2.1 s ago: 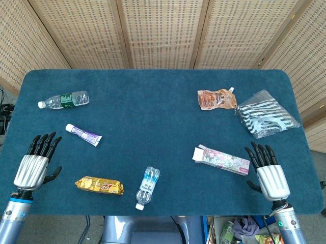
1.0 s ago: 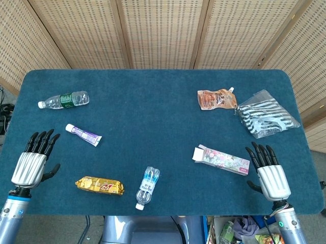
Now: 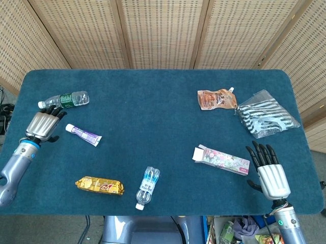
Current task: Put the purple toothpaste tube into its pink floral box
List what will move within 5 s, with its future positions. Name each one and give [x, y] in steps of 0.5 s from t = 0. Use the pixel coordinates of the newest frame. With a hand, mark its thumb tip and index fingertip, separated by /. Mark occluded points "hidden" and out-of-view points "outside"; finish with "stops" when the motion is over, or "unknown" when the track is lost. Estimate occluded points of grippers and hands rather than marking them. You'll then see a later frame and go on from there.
purple toothpaste tube: [84, 135] [84, 135] [84, 135] [84, 136] [87, 137] [94, 133] [96, 127] [97, 127] [94, 127] stops
left robot hand: [58, 137]/[67, 113] [66, 137]/[74, 118] [69, 137]/[78, 119] [72, 137]/[80, 122] [78, 140]/[84, 129] [84, 135]/[90, 123] [86, 130]/[90, 117] [87, 129]/[91, 117] [85, 130]/[89, 117] stops
right robot hand: [248, 180]/[247, 146] [249, 180]/[248, 146] [250, 179]/[250, 145] [250, 179]/[250, 144] [250, 177]/[251, 143] [250, 177]/[251, 142] [245, 174]/[245, 141] [228, 171]/[224, 138] [211, 177]/[206, 145] [213, 175]/[210, 143] [222, 173]/[221, 142]

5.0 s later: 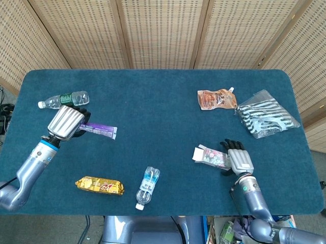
purple toothpaste tube: [94, 128] [96, 129] [101, 130] [122, 138] [131, 138] [135, 145] [142, 153] [146, 152] [152, 155] [156, 156] [160, 156]
pink floral box: [222, 160] [219, 162] [210, 159] [197, 159] [192, 162] [189, 164] stops
left robot hand: [85, 131]/[89, 118] [88, 132]/[91, 119] [92, 133]/[95, 120] [111, 138]/[117, 126] [119, 137]/[127, 126] [123, 143]/[134, 132] [129, 151]/[141, 140] [133, 151]/[145, 141] [139, 154]/[151, 144] [144, 156]/[156, 145] [148, 156]/[160, 145]
right robot hand: [222, 173]/[221, 142] [220, 171]/[222, 151] [213, 169]/[215, 148] [202, 170]/[203, 149] [197, 173]/[197, 151] [194, 175]/[194, 154] stops

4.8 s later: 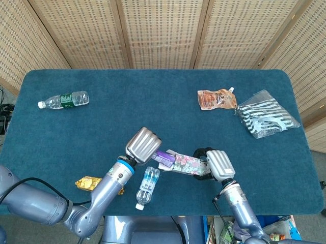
purple toothpaste tube: [159, 156] [162, 156] [166, 158] [174, 158] hidden hidden hidden [207, 134] [225, 142] [233, 145] hidden
pink floral box: [190, 165] [190, 165] [190, 164] [190, 163] [192, 159] [197, 155] [205, 150] [215, 145] [225, 146] [232, 144] [242, 158]
left robot hand: [147, 156]/[159, 145] [150, 156]/[161, 144] [155, 160]/[167, 145] [162, 162]/[175, 145] [168, 159]/[179, 134] [173, 154]/[188, 124] [169, 150]/[190, 119] [144, 148]/[166, 116] [120, 147]/[133, 116] [111, 147]/[123, 117] [99, 154]/[109, 124]
right robot hand: [194, 176]/[194, 154] [194, 176]/[194, 154] [193, 175]/[194, 154] [193, 174]/[194, 152] [192, 170]/[194, 149] [195, 165]/[199, 144] [202, 160]/[209, 139] [215, 157]/[224, 137] [223, 157]/[234, 137] [229, 156]/[241, 136] [242, 169]/[247, 150]

